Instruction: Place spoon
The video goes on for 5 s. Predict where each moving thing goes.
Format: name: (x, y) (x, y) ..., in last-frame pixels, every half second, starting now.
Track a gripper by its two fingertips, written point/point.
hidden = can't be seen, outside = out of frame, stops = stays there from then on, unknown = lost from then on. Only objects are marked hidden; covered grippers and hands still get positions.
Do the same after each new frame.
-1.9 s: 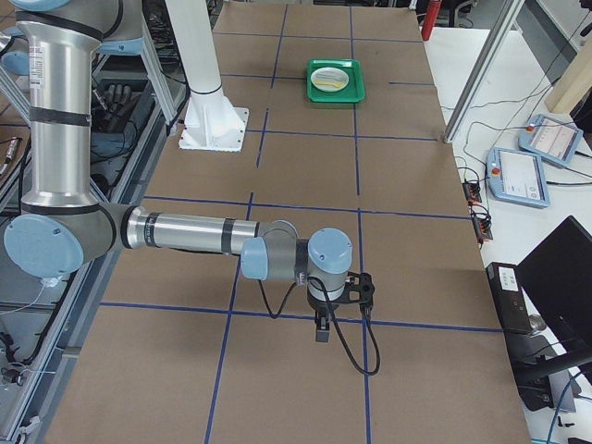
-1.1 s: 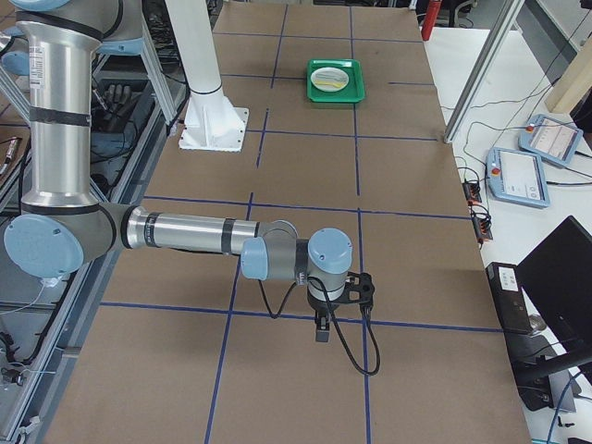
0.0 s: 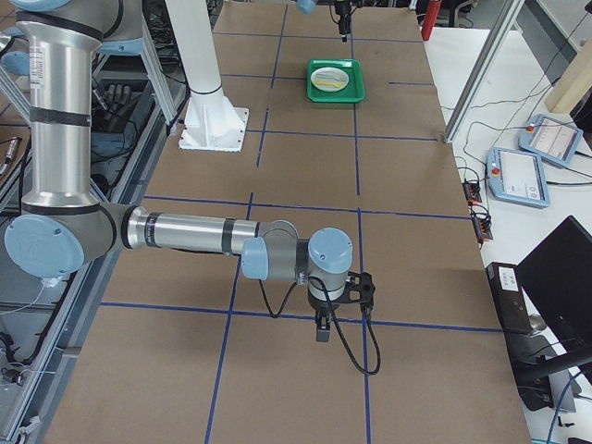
yellow plastic spoon: (330, 84) (330, 84) (330, 84) (330, 84) (330, 84) (330, 84) (332, 84) (337, 81) (342, 79) (342, 86) (339, 95)
right gripper: (344, 42)/(344, 39) (338, 64)/(338, 61) (333, 75)/(334, 73) (329, 84)/(330, 81) (327, 86)/(327, 83) (327, 86)/(327, 83) (329, 85)/(329, 83) (333, 83)/(333, 81) (338, 81)/(338, 79) (339, 86)/(339, 84) (338, 93)/(338, 91)

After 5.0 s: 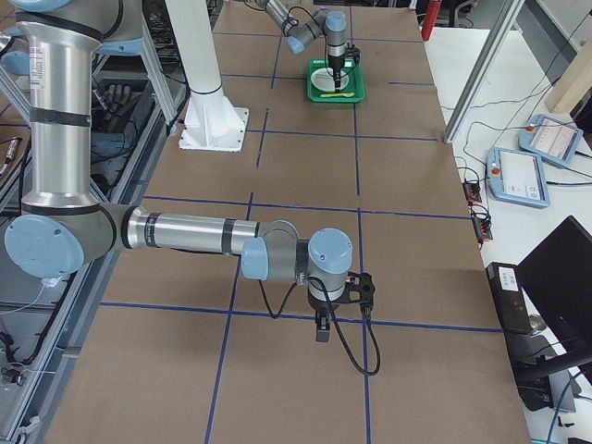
right gripper: (338, 93)/(338, 91) (339, 90)/(339, 87) (343, 68)/(343, 65) (347, 42)/(347, 39) outside outside outside outside outside outside outside

